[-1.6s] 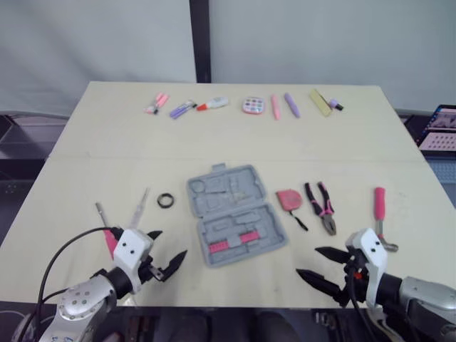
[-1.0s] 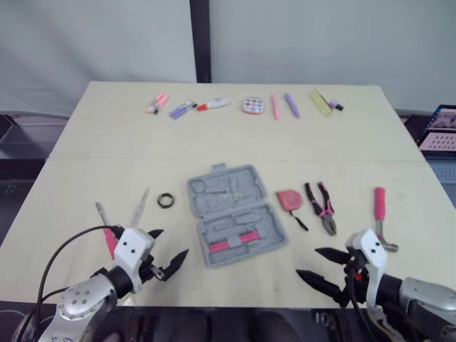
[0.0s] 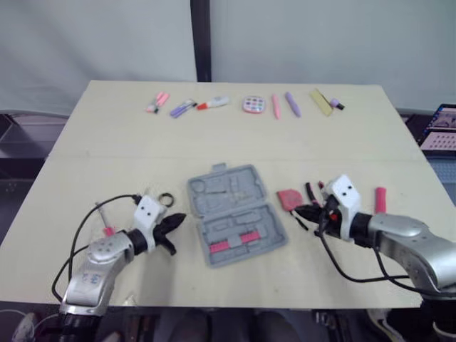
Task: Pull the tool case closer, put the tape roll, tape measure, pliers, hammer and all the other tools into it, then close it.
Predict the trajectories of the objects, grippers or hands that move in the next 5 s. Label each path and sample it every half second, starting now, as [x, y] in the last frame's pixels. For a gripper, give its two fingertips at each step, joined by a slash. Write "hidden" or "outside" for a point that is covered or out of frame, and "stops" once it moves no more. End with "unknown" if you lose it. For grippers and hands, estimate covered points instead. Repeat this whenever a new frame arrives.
grey tool case: [237, 216] [234, 215] [232, 215] [232, 217] [232, 223] [236, 239] [240, 248] [240, 254] [241, 260] [241, 264] [240, 267]
left gripper: [185, 214]/[187, 215] [190, 215]/[192, 217] [195, 217]/[197, 218] [195, 218]/[197, 220] [195, 223]/[197, 225] [198, 238]/[200, 240] [201, 242]/[203, 245] [202, 247]/[203, 249] [202, 252]/[204, 254] [201, 255]/[203, 257] [200, 259]/[202, 261]
right gripper: [295, 207]/[294, 209] [280, 203]/[279, 206] [267, 200]/[265, 202] [263, 200]/[261, 202] [264, 207]/[262, 209] [269, 223]/[267, 225] [275, 237]/[274, 239] [277, 244]/[275, 246] [278, 252]/[277, 254] [279, 256]/[277, 258] [279, 258]/[278, 260]

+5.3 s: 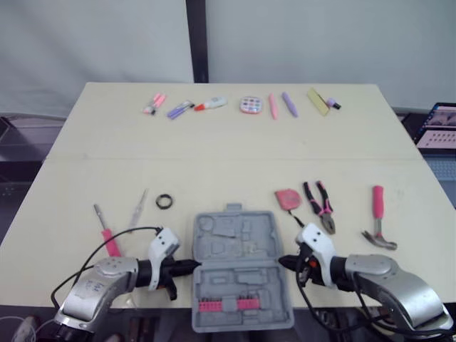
left gripper: [199, 262]/[202, 264] [201, 262]/[203, 264] [190, 259]/[192, 261] [177, 239]/[178, 242] [165, 229]/[170, 234] [157, 239]/[168, 252] [148, 249]/[166, 270] [151, 235]/[169, 258] [156, 216]/[173, 239] [161, 197]/[177, 220] [166, 193]/[182, 216]
right gripper: [279, 259]/[278, 261] [280, 259]/[280, 261] [292, 256]/[291, 257] [309, 253]/[308, 254] [324, 250]/[321, 256] [335, 249]/[325, 264] [346, 248]/[330, 273] [343, 243]/[325, 271] [335, 237]/[319, 268] [328, 231]/[313, 264] [327, 233]/[311, 266]

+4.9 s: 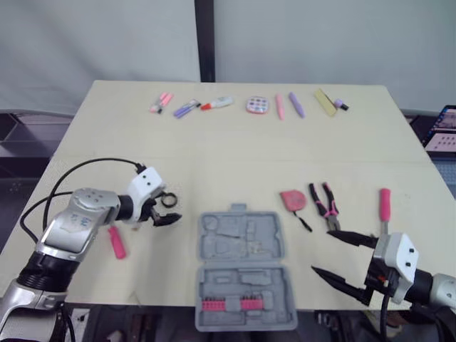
black tape roll: [170, 200] [170, 200] [170, 200] [171, 200] [172, 200] [175, 199] [179, 199] [184, 199] [194, 203] [210, 212] [213, 216]
left gripper: [166, 192]/[182, 215] [166, 194]/[180, 219] [170, 194]/[185, 217] [174, 195]/[188, 218] [177, 195]/[191, 218] [181, 195]/[193, 217] [185, 195]/[194, 211] [189, 194]/[195, 206] [198, 198]/[202, 207] [215, 207]/[219, 215] [218, 211]/[222, 219]
right gripper: [326, 232]/[311, 266] [331, 234]/[313, 266] [332, 235]/[313, 269] [331, 235]/[313, 269] [331, 236]/[312, 269] [331, 235]/[312, 269] [332, 232]/[313, 267] [332, 230]/[314, 266] [333, 229]/[315, 266] [334, 230]/[317, 267] [338, 232]/[320, 268]

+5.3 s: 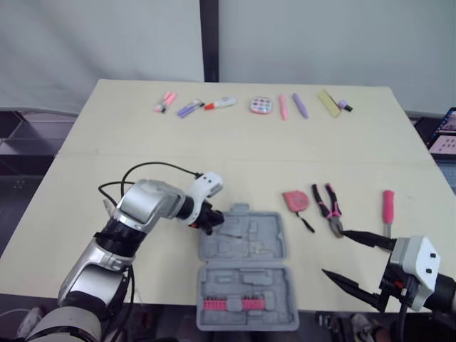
black tape roll: [215, 218] [214, 219] [213, 220] [213, 222] stops
left gripper: [219, 213]/[224, 221] [219, 214]/[223, 222] [218, 215]/[223, 224] [220, 217]/[227, 229] [212, 211]/[216, 220] [206, 206]/[209, 215] [216, 209]/[219, 219] [217, 212]/[219, 222] [209, 205]/[212, 216] [202, 199]/[205, 209] [171, 239]/[174, 250]
right gripper: [341, 232]/[321, 269] [343, 231]/[323, 268] [343, 231]/[323, 268] [342, 231]/[323, 267] [341, 230]/[322, 266] [340, 231]/[320, 266] [339, 234]/[319, 269] [340, 233]/[319, 267] [340, 234]/[319, 268] [339, 234]/[319, 268] [341, 250]/[323, 284]

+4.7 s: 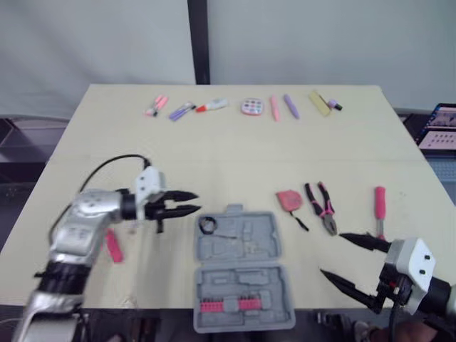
pink tape measure: [289, 200] [296, 202] [296, 202] [291, 199] [291, 199] [291, 199] [291, 199] [291, 199] [296, 208] [301, 233] [303, 251]
left gripper: [199, 196]/[202, 207] [153, 267]/[156, 279] [155, 258]/[157, 271] [186, 210]/[195, 249] [193, 207]/[202, 243] [194, 207]/[203, 243] [195, 208]/[204, 243] [195, 209]/[204, 245] [196, 212]/[204, 248] [198, 218]/[204, 256] [198, 227]/[202, 267]
right gripper: [338, 234]/[319, 269] [342, 261]/[326, 294] [348, 252]/[326, 279] [346, 234]/[317, 256] [322, 216]/[295, 228] [312, 211]/[287, 224] [304, 207]/[280, 220] [299, 208]/[286, 216] [301, 220]/[298, 223] [305, 246]/[302, 249] [304, 266]/[301, 269]

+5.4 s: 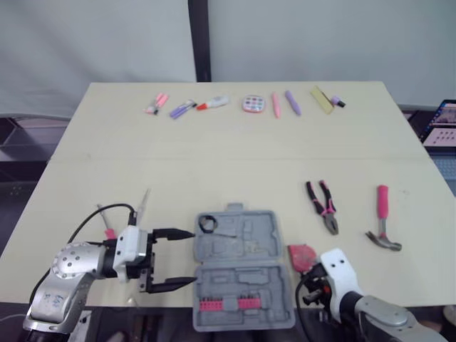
pink tape measure: [302, 258] [302, 258] [304, 256] [304, 256] [304, 256] [304, 256] [302, 256] [302, 255] [303, 253] [314, 252] [322, 254]
left gripper: [196, 235]/[197, 278] [193, 238]/[195, 281] [190, 238]/[193, 280] [190, 234]/[193, 275] [189, 234]/[193, 275] [188, 234]/[194, 275] [185, 235]/[190, 276] [184, 236]/[190, 278] [184, 236]/[190, 278] [186, 236]/[192, 278] [189, 237]/[195, 279]
right gripper: [305, 274]/[302, 276] [305, 274]/[302, 277] [313, 266]/[289, 280] [349, 269]/[332, 299] [327, 255]/[326, 287] [306, 242]/[320, 275] [292, 240]/[310, 271] [289, 240]/[304, 270] [292, 241]/[306, 268] [305, 239]/[312, 268] [316, 239]/[314, 270]

